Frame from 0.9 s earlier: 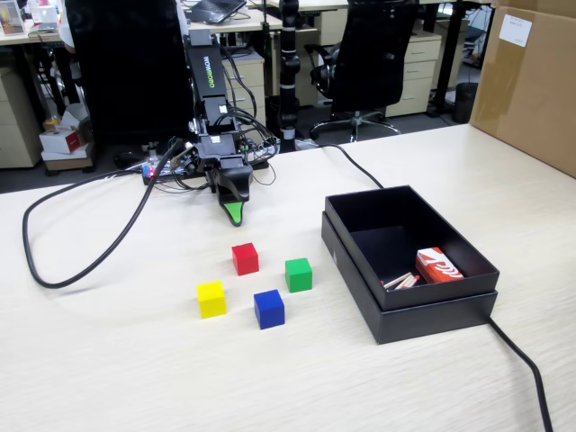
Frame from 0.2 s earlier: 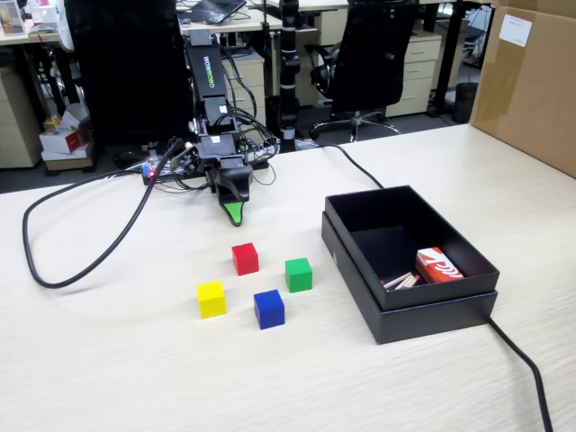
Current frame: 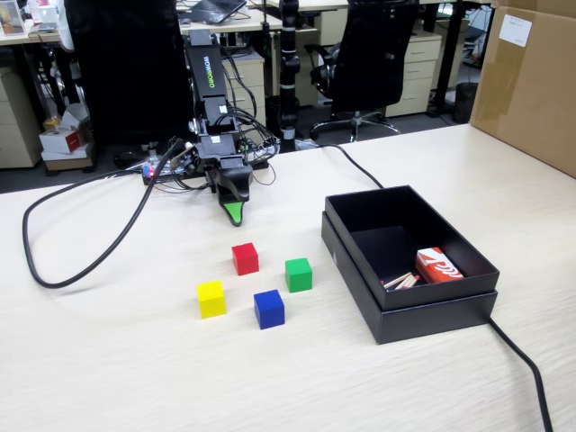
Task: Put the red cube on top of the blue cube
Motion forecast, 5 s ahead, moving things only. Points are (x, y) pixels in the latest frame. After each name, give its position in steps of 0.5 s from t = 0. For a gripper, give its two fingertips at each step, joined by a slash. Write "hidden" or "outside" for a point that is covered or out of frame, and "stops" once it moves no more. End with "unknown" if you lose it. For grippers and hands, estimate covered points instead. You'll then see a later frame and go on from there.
red cube: (245, 258) (245, 258) (245, 258) (245, 258) (245, 258) (245, 258) (245, 258) (245, 258) (246, 254) (251, 231) (256, 208)
black robot gripper: (245, 200)/(238, 224) (245, 200)/(238, 224) (245, 200)/(238, 224) (246, 203)/(238, 224) (244, 203)/(238, 213) (247, 226)/(240, 226) (249, 254)/(240, 245) (246, 265)/(241, 253) (246, 268)/(243, 253) (249, 246)/(247, 231) (252, 224)/(251, 209)

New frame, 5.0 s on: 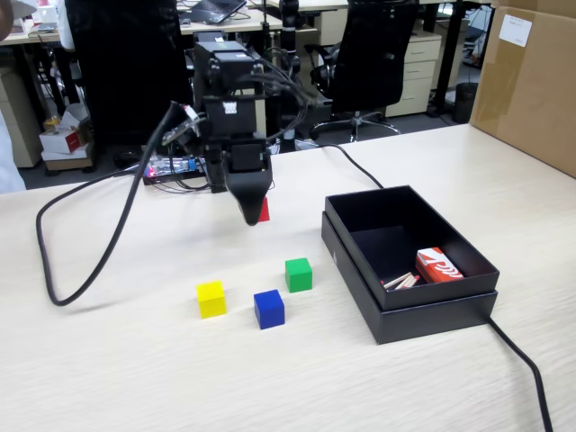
red cube: (256, 208) (266, 240) (274, 267) (274, 273) (271, 276) (271, 278) (269, 282) (271, 288) stops
black robot gripper: (252, 224)/(251, 209) (262, 258)/(261, 240) (269, 286)/(268, 266) (268, 292)/(268, 271) (266, 296)/(266, 274) (265, 299)/(265, 277) (264, 301)/(265, 280) (268, 302)/(267, 282) (267, 293)/(262, 275) (245, 239)/(242, 235) (228, 196)/(227, 205)

